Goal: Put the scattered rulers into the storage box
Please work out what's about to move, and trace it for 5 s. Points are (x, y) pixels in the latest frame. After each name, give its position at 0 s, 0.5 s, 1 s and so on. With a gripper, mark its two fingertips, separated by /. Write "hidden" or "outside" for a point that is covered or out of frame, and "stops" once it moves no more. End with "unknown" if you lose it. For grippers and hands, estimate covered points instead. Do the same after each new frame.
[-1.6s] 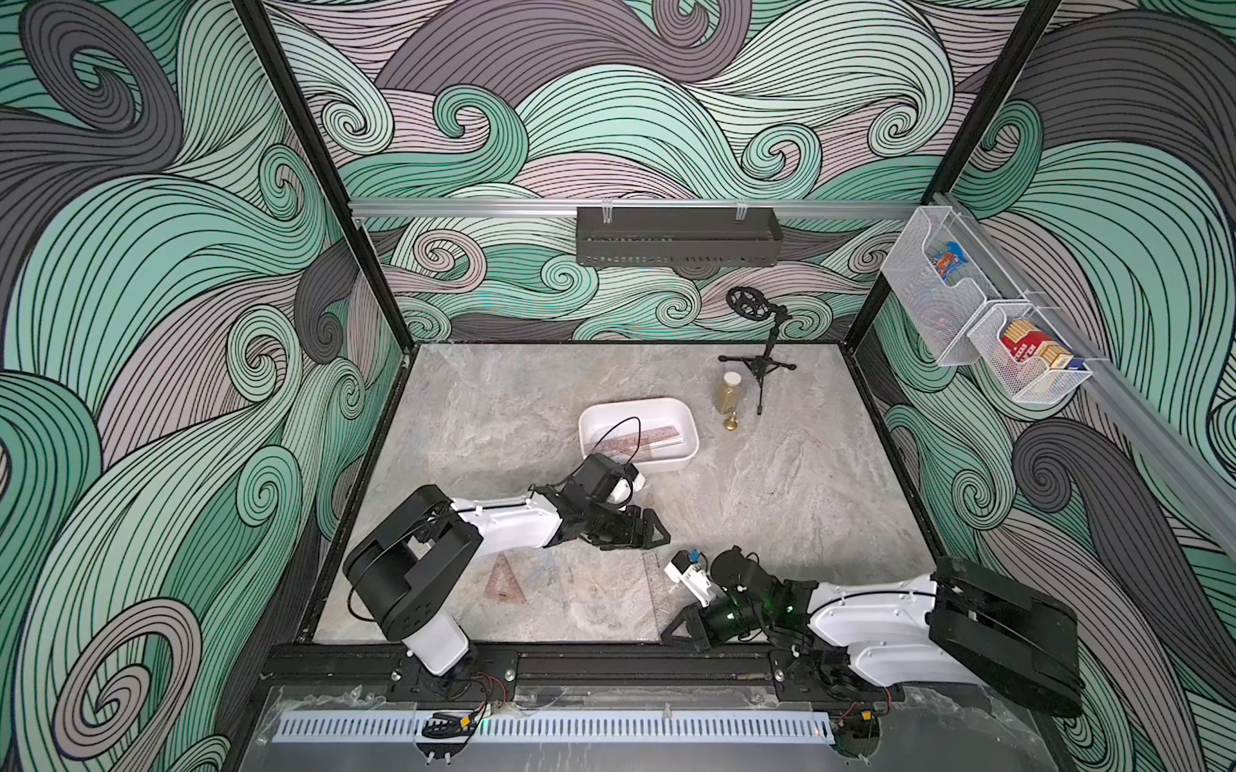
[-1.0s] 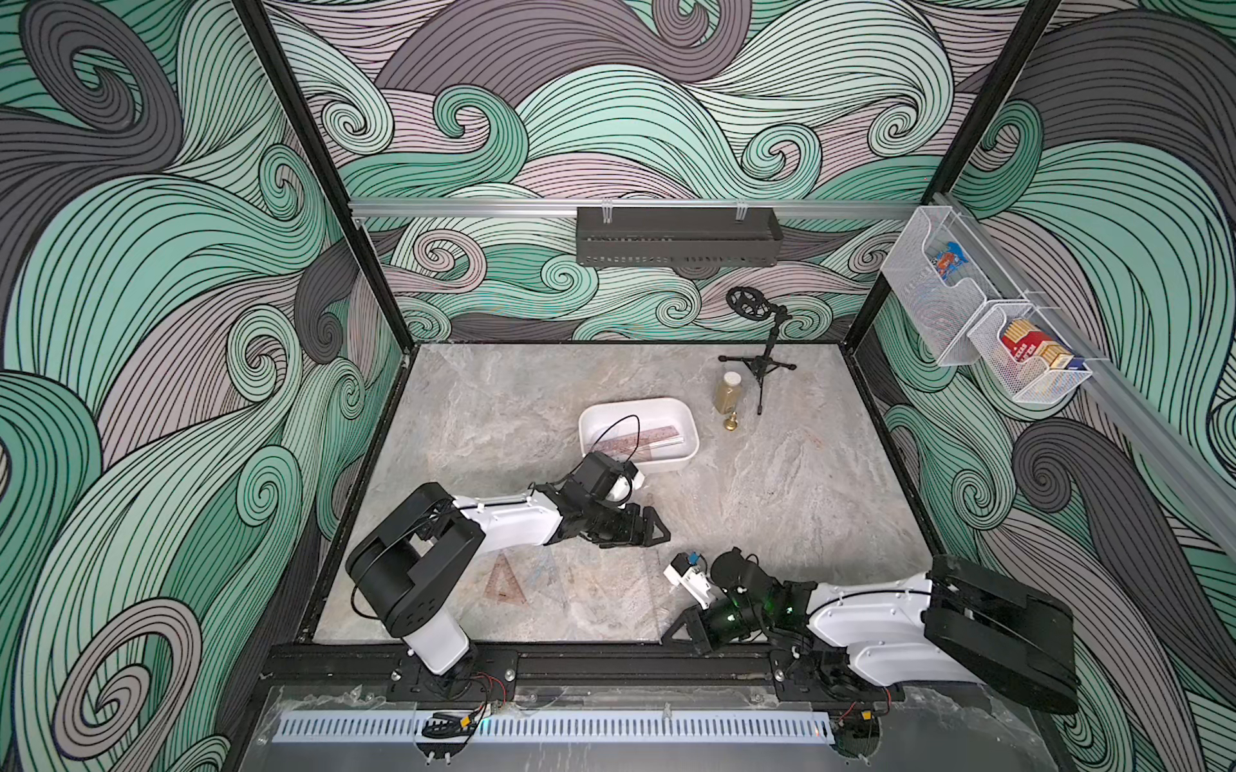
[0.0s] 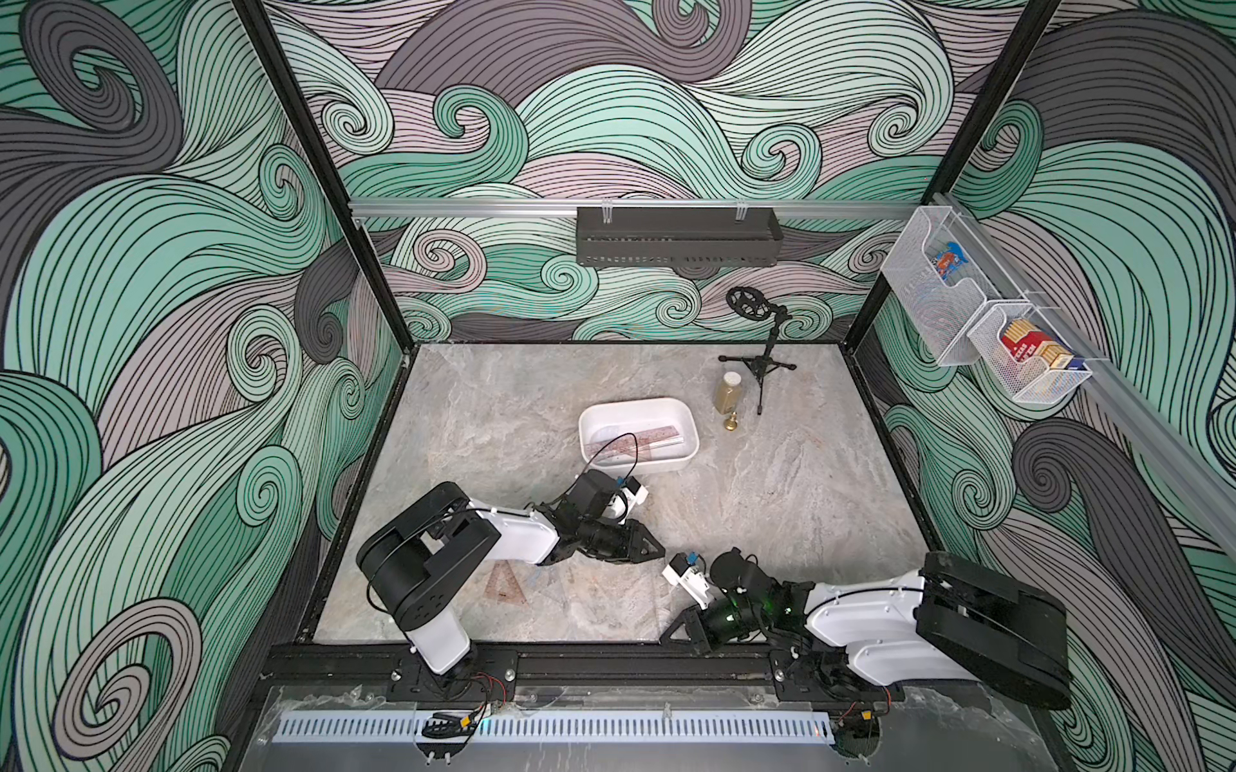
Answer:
clear straight ruler: (661, 587) (661, 572) (662, 558) (654, 542) (650, 512) (641, 438) stops
robot's left gripper: (655, 555)/(664, 554) (660, 554)/(662, 554) (655, 511)/(656, 510) (646, 496)/(647, 495) (633, 484)/(639, 482) (552, 477)/(573, 464) (547, 491)/(567, 477) (545, 492)/(566, 477) (498, 479)/(522, 461) stops
robot's right gripper: (662, 643)/(663, 642) (663, 642)/(668, 639) (668, 537)/(681, 534) (653, 523)/(655, 522) (641, 497)/(641, 497) (634, 395)/(636, 394) (639, 418)/(641, 417) (618, 416)/(632, 402) (546, 538)/(561, 515) (539, 576)/(559, 541) (565, 568)/(586, 535)

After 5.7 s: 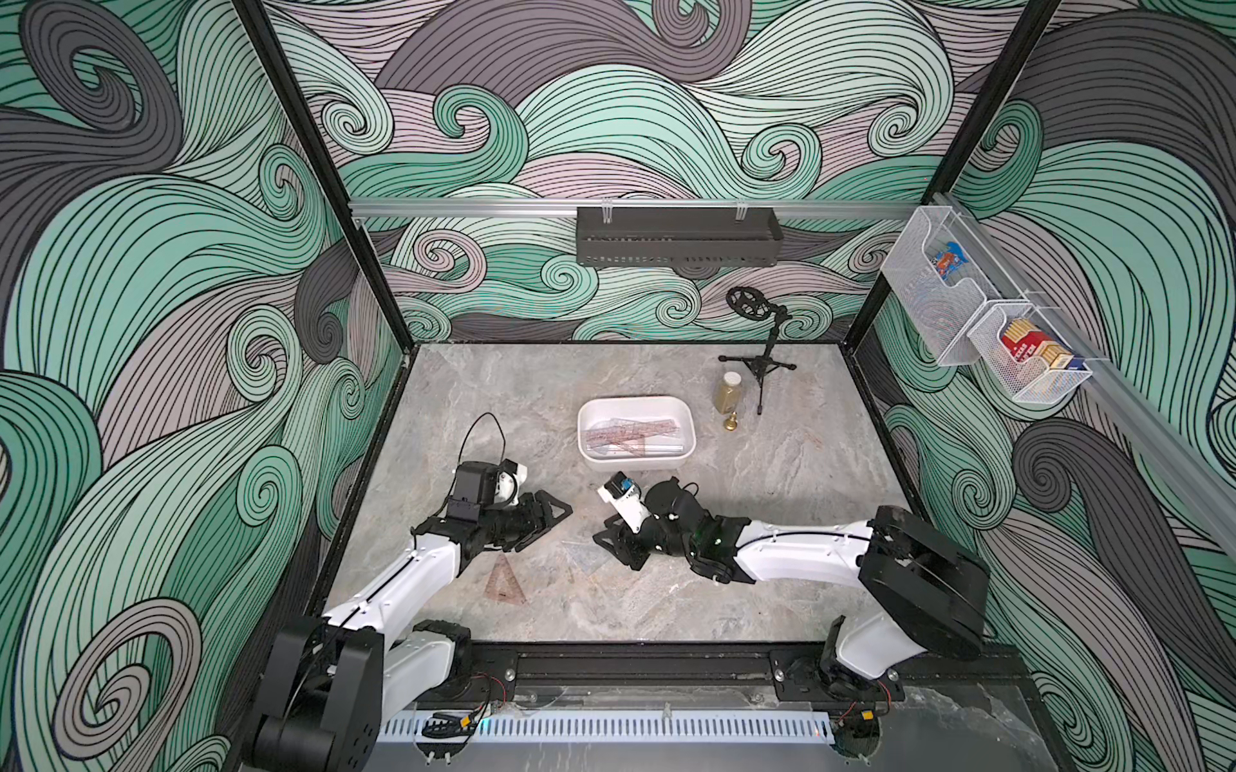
robot's right gripper: (594, 539)/(605, 526) (595, 558)/(595, 557) (595, 565)/(596, 564) (595, 566)/(595, 565) (597, 569)/(598, 568) (602, 564)/(603, 563) (606, 548)/(607, 547) (602, 535)/(603, 534) (595, 542)/(596, 541) stops

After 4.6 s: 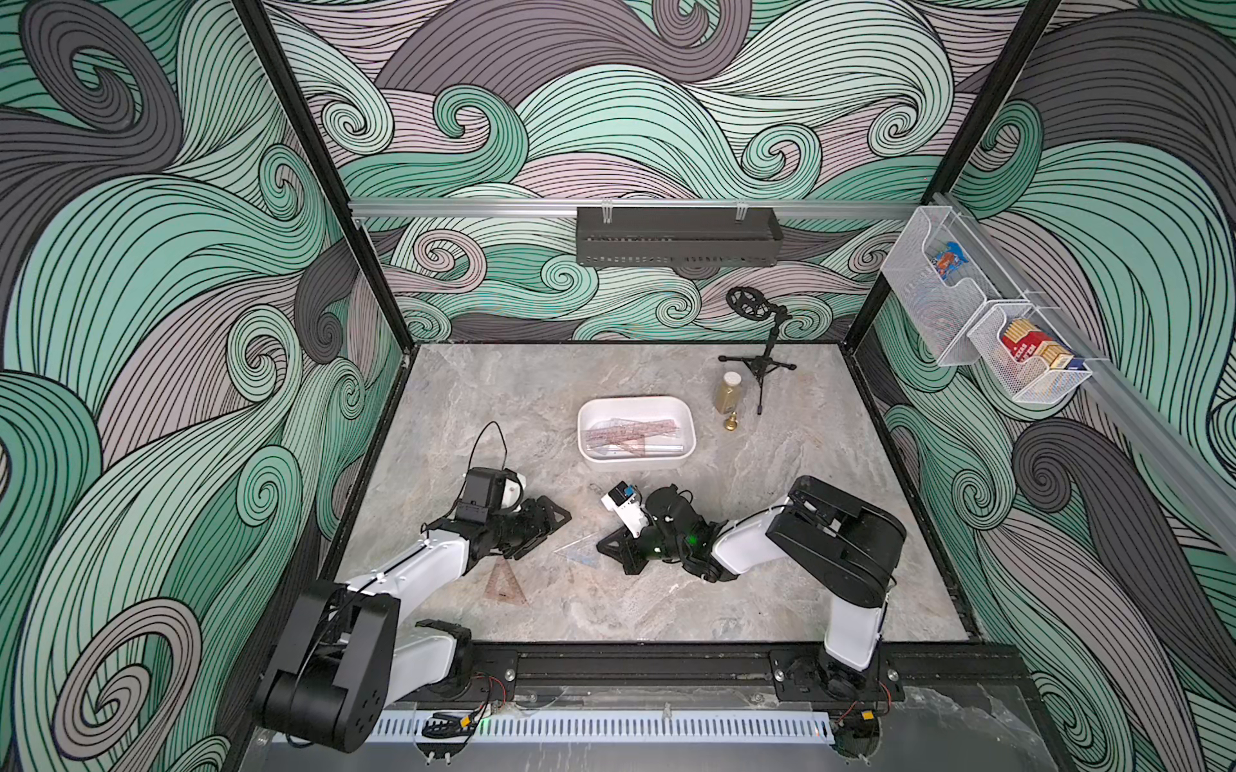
clear triangle ruler: (583, 552) (583, 553) (583, 554) (583, 556) (585, 558) (603, 521) (614, 499) (620, 464) (619, 449) stops
robot's left gripper: (547, 536)/(570, 517) (553, 542)/(575, 523) (557, 545)/(579, 527) (557, 550)/(578, 532) (576, 557)/(585, 548) (595, 520)/(596, 519) (610, 494)/(610, 493) (598, 475)/(612, 467) (561, 471)/(581, 459) (557, 471)/(578, 458) (497, 454)/(524, 436)
robot's right gripper: (599, 548)/(599, 547) (598, 548)/(599, 547) (597, 548)/(598, 547) (598, 549)/(598, 548) (598, 551)/(599, 550) (614, 523)/(619, 518) (617, 470)/(618, 468) (617, 429)/(618, 429) (619, 418)/(619, 417) (616, 416)/(625, 410) (584, 470)/(600, 454)

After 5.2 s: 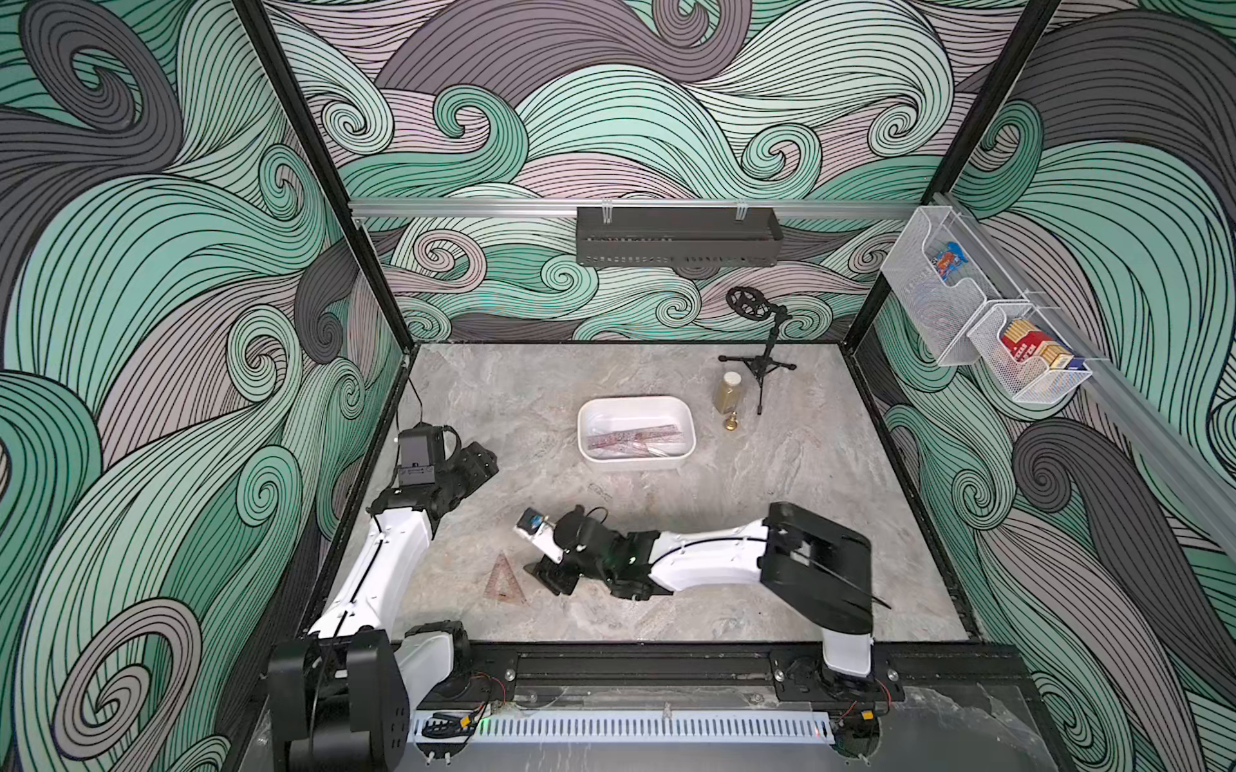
pink triangle ruler: (504, 583) (504, 583) (535, 571) (570, 557) (574, 554) (575, 546) stops
robot's left gripper: (467, 479)/(494, 456) (457, 479)/(484, 454) (473, 482)/(498, 458) (518, 523)/(540, 501) (521, 517)/(540, 497) (531, 524)/(548, 506) (552, 528)/(565, 516) (558, 515)/(571, 504) (570, 523)/(571, 522) stops
robot's right gripper: (527, 565)/(545, 533) (500, 574)/(521, 533) (537, 568)/(558, 530) (569, 553)/(588, 522) (562, 591)/(567, 579) (585, 565)/(591, 555) (578, 541)/(579, 539) (579, 551)/(579, 550) (599, 533)/(600, 532) stops

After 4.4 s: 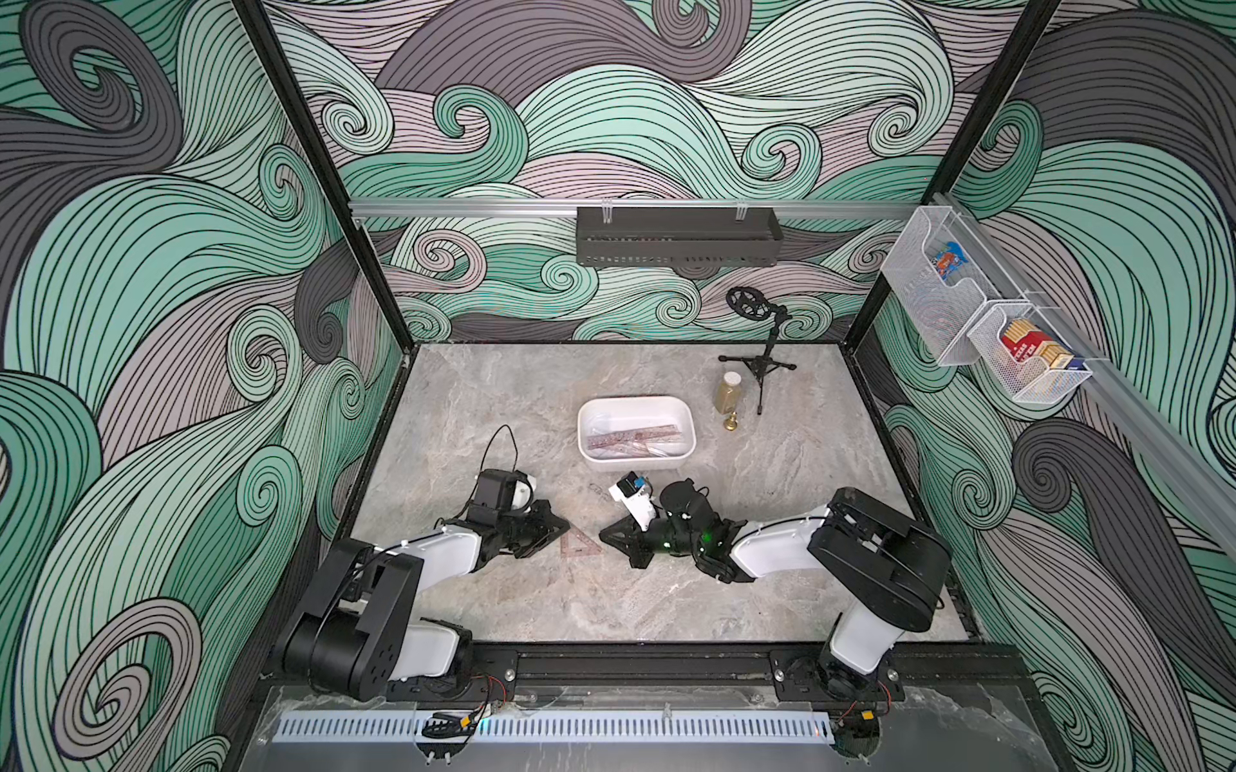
robot's left gripper: (567, 528)/(568, 527) (565, 530)/(566, 529) (562, 527)/(563, 527) (561, 527)/(562, 526) (563, 528)/(564, 527) (572, 535)/(573, 534) (569, 533)/(570, 532) (568, 530)/(569, 529) (566, 528)/(568, 527) (557, 533)/(567, 526) (547, 545)/(566, 529)

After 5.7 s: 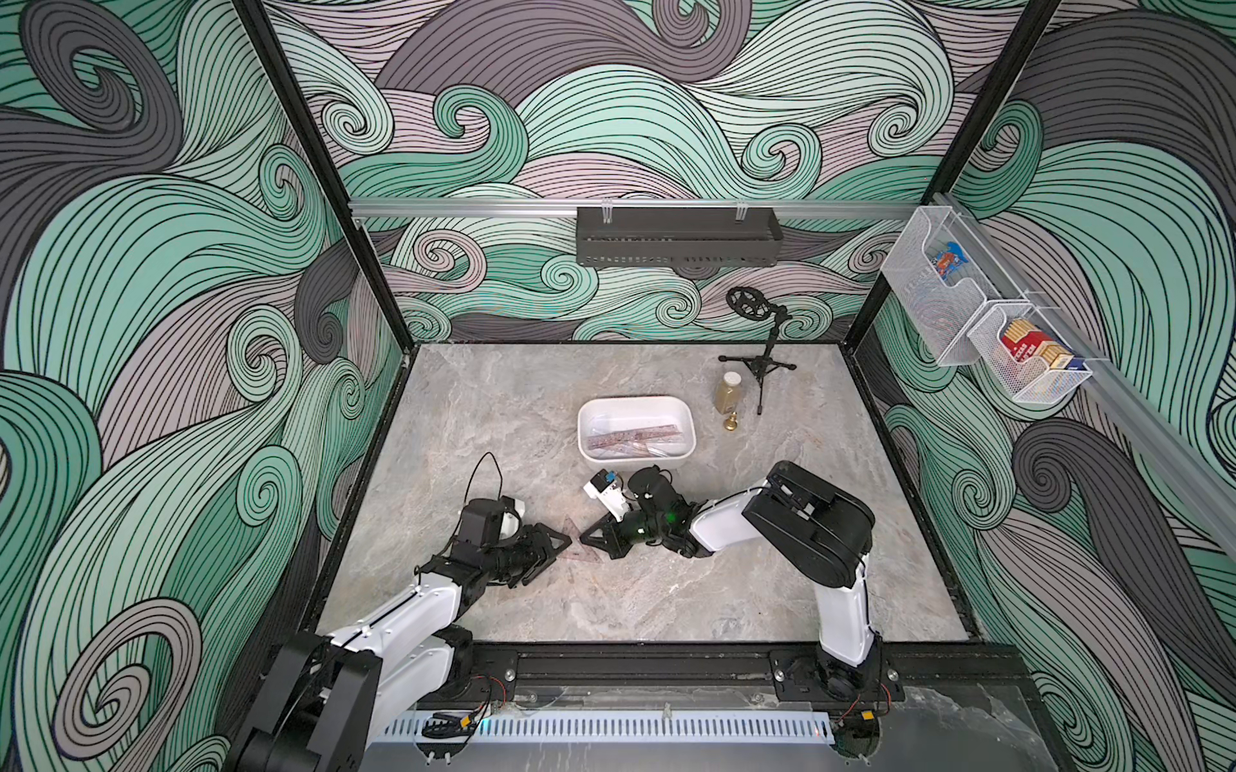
robot's left gripper: (554, 559)/(570, 543) (561, 551)/(576, 535) (565, 542)/(579, 527) (558, 537)/(579, 518) (562, 537)/(581, 520) (564, 543)/(581, 527) (562, 545)/(576, 532) (576, 551)/(577, 550) stops
robot's right gripper: (582, 540)/(583, 539) (586, 557)/(587, 556) (588, 556)/(589, 555) (593, 545)/(594, 545) (595, 545)/(596, 544) (597, 546)/(597, 545) (599, 549)/(600, 548) (609, 537)/(610, 537) (611, 537)/(612, 537) (608, 524)/(615, 519) (601, 519)/(614, 513)

